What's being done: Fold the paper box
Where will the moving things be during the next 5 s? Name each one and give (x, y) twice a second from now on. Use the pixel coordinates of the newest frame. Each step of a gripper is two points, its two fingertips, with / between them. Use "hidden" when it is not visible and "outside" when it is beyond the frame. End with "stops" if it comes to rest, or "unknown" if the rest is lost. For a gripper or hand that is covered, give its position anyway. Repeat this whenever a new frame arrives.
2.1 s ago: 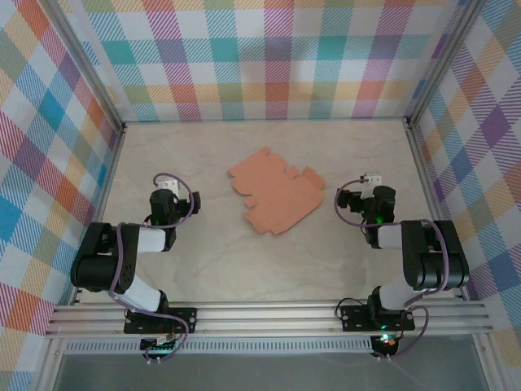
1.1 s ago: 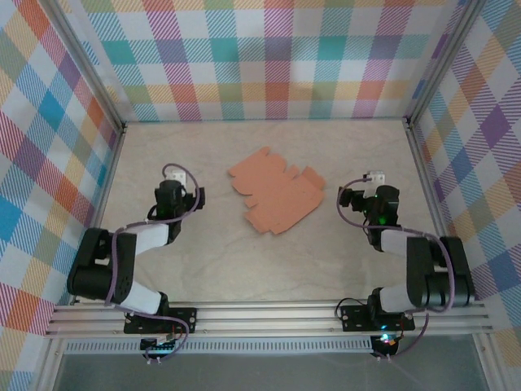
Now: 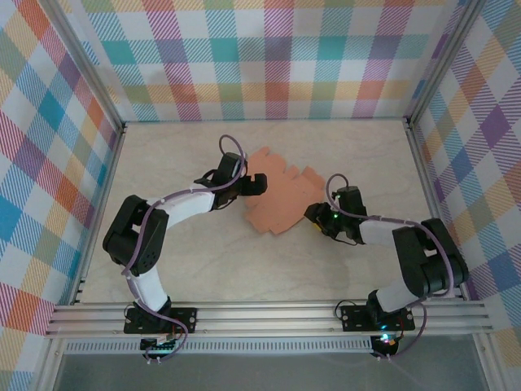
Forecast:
orange paper box: (276, 191) (270, 190) (264, 195) (258, 210) (260, 224) (262, 226) (261, 226) (257, 226) (258, 227) (261, 229) (264, 231)
robot's left gripper: (235, 182)/(261, 181) (233, 189)/(259, 188) (221, 186)/(248, 185) (212, 185)/(238, 186) (214, 193)/(236, 193) (220, 190)/(242, 192) (225, 194)/(245, 197) (229, 196)/(247, 200) (238, 203)/(249, 206) (246, 204)/(248, 204) (254, 213)/(254, 213)
robot's right gripper: (305, 214)/(312, 221) (303, 210)/(305, 213) (301, 197)/(301, 197) (296, 197)/(296, 197) (294, 201)/(297, 200) (300, 202)/(314, 202) (296, 211)/(304, 213) (294, 213)/(294, 213) (295, 212)/(295, 212) (296, 211)/(296, 211) (299, 209)/(299, 209)

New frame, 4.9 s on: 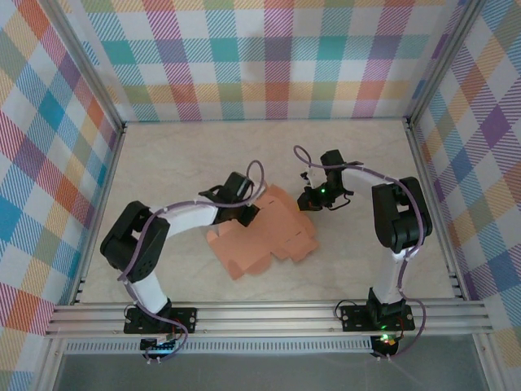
orange paper box: (263, 231) (269, 231) (273, 229) (268, 225) (265, 222) (264, 221) (264, 219) (263, 218) (262, 216) (262, 213) (271, 212)
robot's left gripper: (252, 211)/(252, 211) (258, 214)/(258, 214) (261, 214)/(261, 215) (262, 212)/(267, 219) (246, 181)/(265, 189) (266, 169)/(275, 174) (273, 177)/(280, 183) (282, 189)/(288, 195) (288, 186)/(294, 191) (276, 182)/(286, 189) (247, 181)/(262, 187)
robot's right gripper: (298, 209)/(298, 209) (299, 207)/(299, 207) (300, 206)/(300, 206) (299, 205)/(299, 205) (300, 204)/(300, 204) (299, 197)/(299, 197) (298, 199)/(298, 199) (298, 196)/(298, 196) (297, 195)/(297, 195) (300, 197)/(300, 197) (306, 197)/(306, 197)

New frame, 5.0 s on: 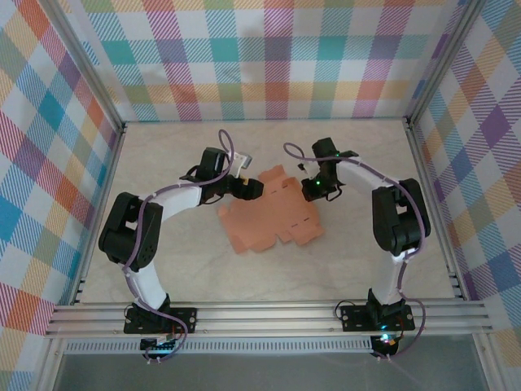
orange paper box: (271, 212) (274, 212) (274, 211) (268, 217) (265, 219) stops
robot's left gripper: (247, 181)/(263, 187) (243, 179)/(259, 185) (251, 179)/(264, 186) (273, 179)/(279, 184) (274, 184)/(276, 186) stops
robot's right gripper: (306, 197)/(306, 197) (306, 193)/(306, 193) (304, 192)/(304, 192) (297, 195)/(297, 195) (296, 196)/(296, 196) (296, 197)/(296, 197) (296, 203)/(301, 200) stops

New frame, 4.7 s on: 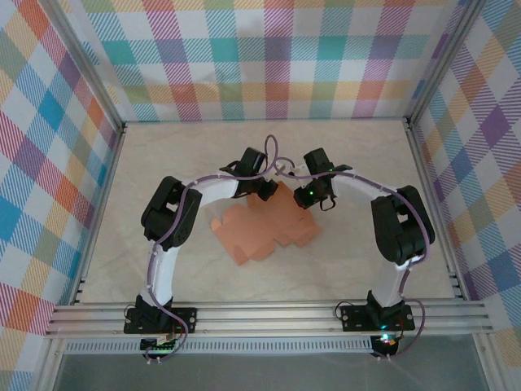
orange paper box: (265, 221) (265, 221) (266, 220) (271, 215) (276, 210) (281, 205) (282, 206) (277, 208) (272, 208) stops
robot's left gripper: (275, 188)/(275, 188) (275, 188)/(275, 188) (275, 188)/(275, 188) (266, 182)/(277, 189) (233, 176)/(250, 180) (219, 174)/(239, 176) (206, 173)/(230, 174) (206, 174)/(230, 175) (196, 175)/(219, 170) (200, 171)/(219, 164) (229, 175)/(239, 172)
robot's right gripper: (298, 200)/(301, 199) (299, 200)/(300, 199) (299, 200)/(299, 200) (303, 198)/(303, 198) (311, 187)/(311, 187) (310, 180)/(310, 180) (298, 184)/(298, 184) (288, 185)/(288, 185) (282, 189)/(282, 188) (278, 191)/(278, 191) (278, 193)/(278, 193)

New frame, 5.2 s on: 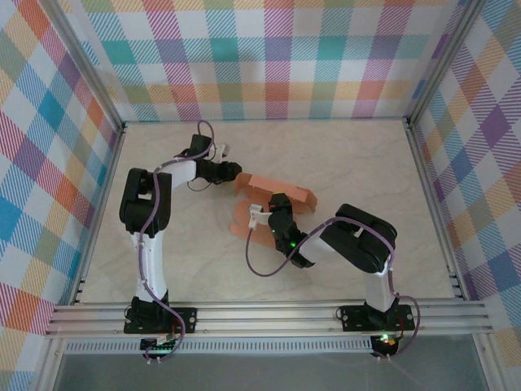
orange paper box: (271, 209) (271, 209) (273, 211) (274, 218) (271, 220) (269, 220) (269, 220) (265, 223) (261, 230) (266, 232) (268, 233)
robot's left gripper: (232, 178)/(241, 175) (230, 184)/(239, 182) (237, 188)/(245, 188) (232, 191)/(243, 191) (214, 192)/(228, 191) (232, 222)/(235, 223) (244, 227)/(244, 227) (232, 236)/(232, 236) (224, 241)/(224, 241) (192, 222)/(203, 218) (218, 195)/(224, 193)
robot's right gripper: (278, 193)/(278, 193) (278, 191)/(278, 191) (278, 192)/(278, 192) (278, 195)/(278, 195) (275, 197)/(275, 197) (275, 197)/(275, 197) (274, 196)/(274, 196) (272, 201)/(272, 200) (268, 208)/(268, 208) (273, 207)/(273, 207) (275, 208)/(275, 208)

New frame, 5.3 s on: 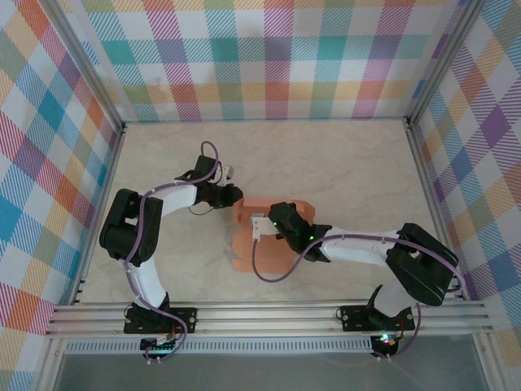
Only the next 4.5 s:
orange paper box: (269, 233) (273, 235) (275, 238) (273, 240) stops
robot's left gripper: (238, 201)/(242, 200) (243, 208)/(247, 207) (239, 217)/(243, 216) (236, 225)/(242, 226) (232, 227)/(238, 228) (237, 230)/(243, 233) (234, 233)/(243, 238) (242, 228)/(250, 235) (249, 229)/(256, 234) (251, 225)/(257, 229)
robot's right gripper: (276, 207)/(276, 207) (279, 206)/(279, 206) (278, 206)/(278, 206) (276, 211)/(276, 211) (275, 215)/(275, 215) (276, 216)/(276, 216) (278, 220)/(278, 220) (280, 221)/(280, 221) stops

